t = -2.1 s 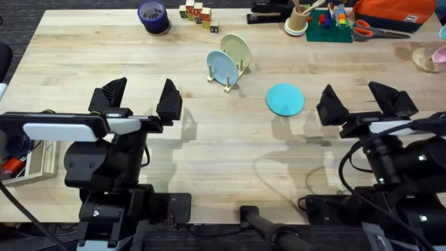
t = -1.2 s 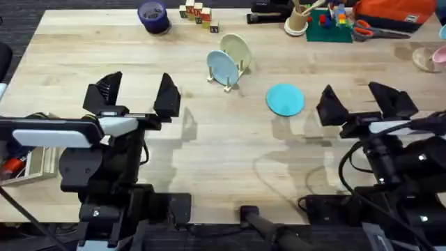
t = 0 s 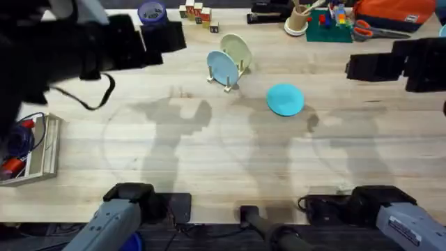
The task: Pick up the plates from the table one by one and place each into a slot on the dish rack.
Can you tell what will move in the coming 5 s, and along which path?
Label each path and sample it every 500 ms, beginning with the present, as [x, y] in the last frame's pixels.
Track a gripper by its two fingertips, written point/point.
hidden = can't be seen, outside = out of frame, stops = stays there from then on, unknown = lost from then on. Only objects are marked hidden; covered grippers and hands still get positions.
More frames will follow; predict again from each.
robot's left gripper: [134, 42]/[175, 36] [196, 49]/[236, 53] [200, 57]/[239, 57] [221, 54]/[222, 54] [251, 46]/[251, 46] [289, 49]/[289, 49] [287, 52]/[287, 52] [285, 59]/[285, 59] [284, 64]/[284, 64] [280, 78]/[280, 78] [275, 88]/[275, 88]

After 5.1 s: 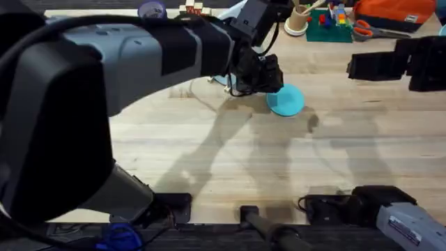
teal plate: [285, 100] [285, 100] [285, 94] [284, 90] stops
robot's left gripper: [274, 89]/[274, 89] [272, 95]/[272, 95] [271, 103]/[271, 103] stops
robot's right gripper: [354, 67]/[400, 66] [354, 67]/[400, 66] [354, 67]/[400, 66] [354, 67]/[400, 66] [354, 67]/[400, 66] [341, 70]/[382, 69] [335, 51]/[359, 61] [324, 57]/[336, 72] [319, 62]/[330, 78] [303, 67]/[317, 77] [287, 75]/[301, 83]

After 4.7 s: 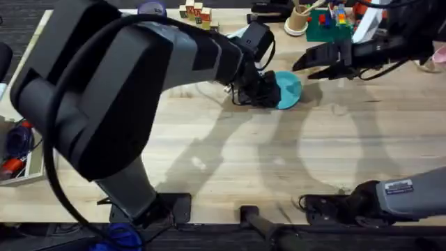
robot's left gripper: [273, 104]/[273, 104] [273, 104]/[273, 104] [273, 104]/[273, 104] [273, 104]/[273, 104] [273, 104]/[273, 104] [273, 104]/[273, 104] [273, 104]/[273, 104] [272, 99]/[272, 99] [277, 77]/[277, 77] [247, 67]/[247, 67] [156, 53]/[156, 53]
robot's right gripper: [296, 68]/[310, 76] [285, 79]/[299, 88] [280, 83]/[294, 91] [281, 84]/[293, 91] [286, 87]/[290, 89] [288, 88]/[289, 88] [288, 88]/[288, 88] [288, 87]/[288, 87] [288, 87]/[288, 87] [287, 88]/[287, 88] [289, 84]/[289, 84]

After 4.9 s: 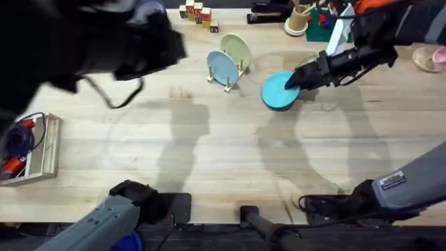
teal plate: [281, 89] [289, 69] [297, 48] [292, 27] [280, 14] [270, 4] [264, 0] [261, 0] [258, 2] [250, 3] [247, 4]
robot's left gripper: [175, 54]/[175, 54] [102, 65]/[149, 52] stops
robot's right gripper: [288, 87]/[288, 87] [293, 67]/[293, 67] [304, 52]/[304, 52] [308, 15]/[308, 15] [285, 10]/[285, 10] outside outside outside outside outside outside

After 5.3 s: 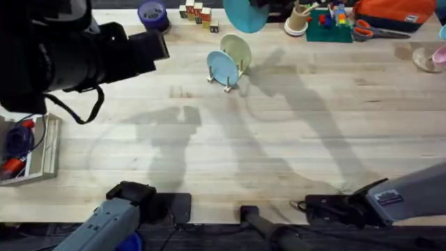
teal plate: [246, 6] [241, 18] [237, 31] [234, 40] [236, 43] [236, 47] [235, 51] [235, 54] stops
robot's right gripper: outside [247, 15]/[247, 15] [243, 27]/[243, 27] [238, 38]/[238, 38] [240, 37]/[240, 37] [238, 43]/[238, 43] [239, 49]/[239, 49] [240, 50]/[240, 50] [238, 52]/[242, 48] [237, 53]/[242, 48] [238, 37]/[244, 31]

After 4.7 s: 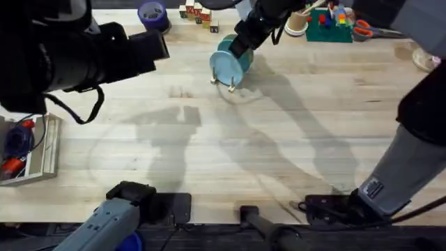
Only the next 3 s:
robot's right gripper: [237, 53]/[242, 48] [238, 16]/[246, 8] [235, 22]/outside [238, 20]/outside outside outside [323, 34]/[369, 3]

